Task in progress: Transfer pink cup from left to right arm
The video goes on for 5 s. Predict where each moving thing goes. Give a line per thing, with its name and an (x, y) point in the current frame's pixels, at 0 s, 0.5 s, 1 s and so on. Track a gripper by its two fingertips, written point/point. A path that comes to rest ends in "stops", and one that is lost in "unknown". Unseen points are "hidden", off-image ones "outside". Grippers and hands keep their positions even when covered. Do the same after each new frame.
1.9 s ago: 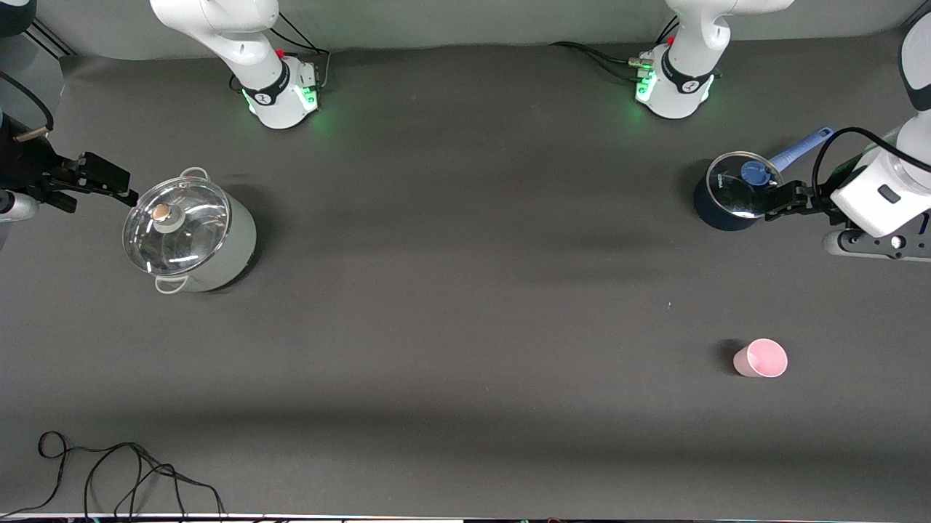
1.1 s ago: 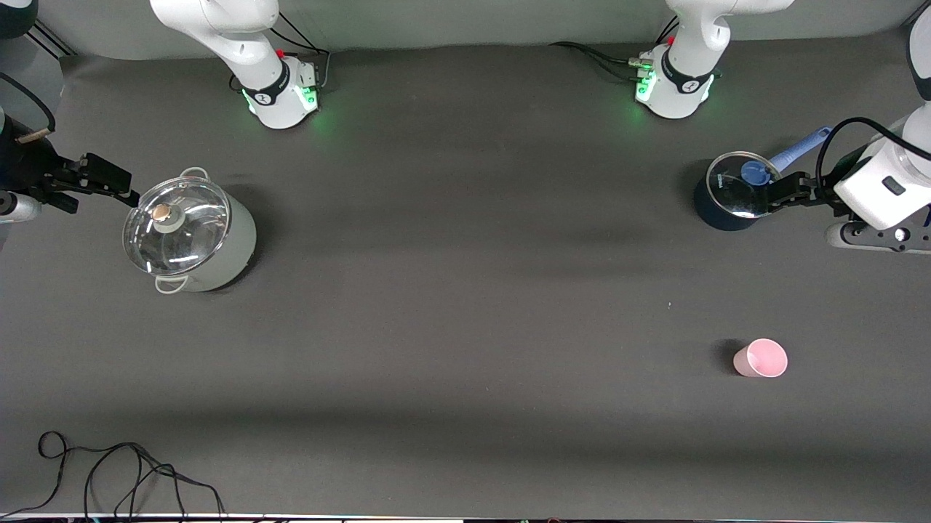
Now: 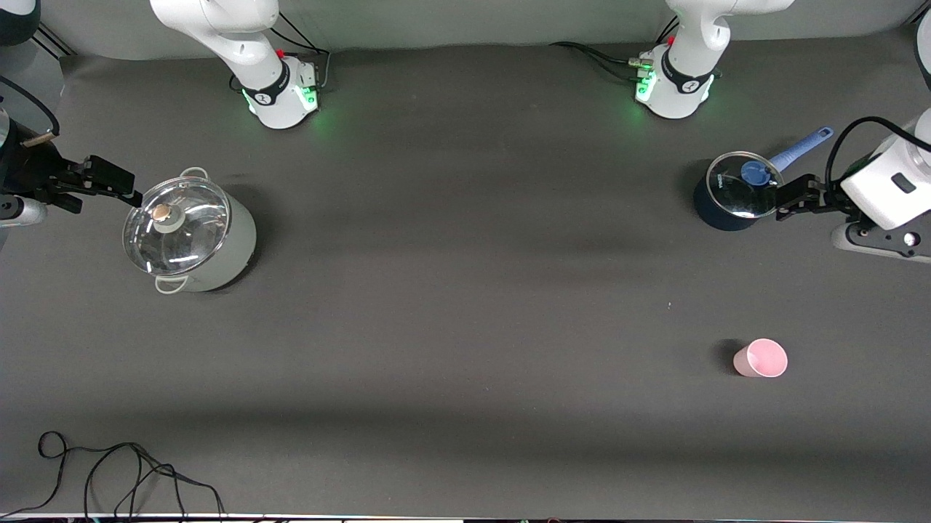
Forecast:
pink cup: (761, 359) (761, 359) (761, 359) (761, 359) (761, 359) (761, 359) (761, 359) (761, 361) (761, 363) (760, 367) (734, 366)
robot's left gripper: (780, 215)/(844, 225) (860, 220)/(915, 257) (884, 227)/(928, 273) (882, 260)/(909, 305) (827, 301)/(852, 342) (788, 324)/(817, 360) (771, 334)/(800, 368) (752, 344)/(781, 378) (740, 355)/(770, 388) (739, 364)/(761, 387) (713, 368)/(736, 390)

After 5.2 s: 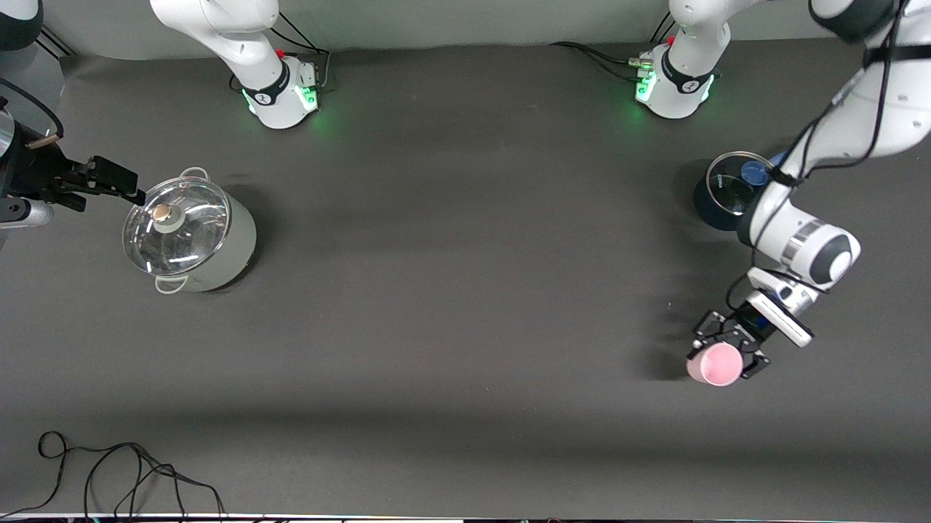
pink cup: (716, 365) (623, 316) (533, 234) (490, 188) (489, 186) (488, 185) (487, 183) (464, 184) (408, 191) (352, 197) (247, 202)
robot's left gripper: (690, 361)/(714, 384) (598, 315)/(623, 339) (504, 230)/(528, 257) (468, 187)/(494, 214) (469, 188)/(495, 214) (469, 187)/(494, 214) (470, 188)/(497, 214) (465, 183)/(492, 210) (471, 181)/(510, 219) (503, 219)/(544, 252) (554, 269)/(595, 296)
robot's right gripper: (86, 205)/(141, 200) (122, 193)/(170, 204) (205, 158)/(241, 187) (304, 126)/(333, 166) (405, 141)/(425, 186) (448, 138)/(477, 176) (458, 158)/(479, 181) (469, 170)/(472, 173) (459, 179)/(461, 180) (361, 189)/(362, 190) (223, 196)/(225, 196)

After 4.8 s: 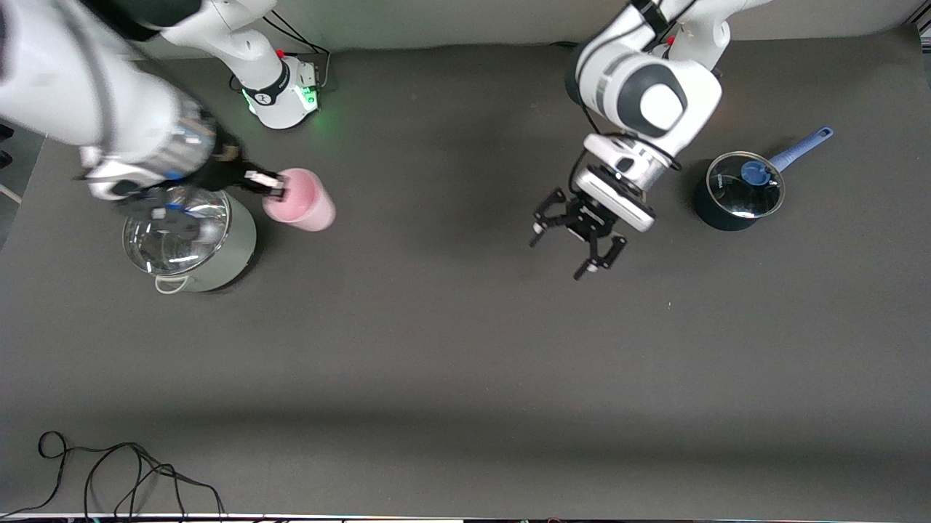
pink cup: (300, 200) (194, 210) (189, 250) (221, 274) (253, 290) (262, 298) stops
robot's left gripper: (532, 248)/(573, 278) (571, 291)/(614, 318) (577, 302)/(621, 331) (586, 318)/(630, 352) (589, 323)/(626, 364) (630, 300)/(666, 334) (676, 276)/(719, 290) (726, 252)/(780, 258) (773, 241)/(832, 242) (775, 236)/(833, 237) (779, 227)/(839, 225)
robot's right gripper: (281, 194)/(283, 195) (161, 207)/(163, 207) (169, 252)/(171, 252) (204, 279)/(205, 279) (237, 290)/(239, 290) (247, 297)/(249, 297) (243, 296)/(262, 298) (200, 281)/(237, 280) (98, 226)/(146, 221) (61, 210)/(114, 205) (62, 213)/(115, 208)

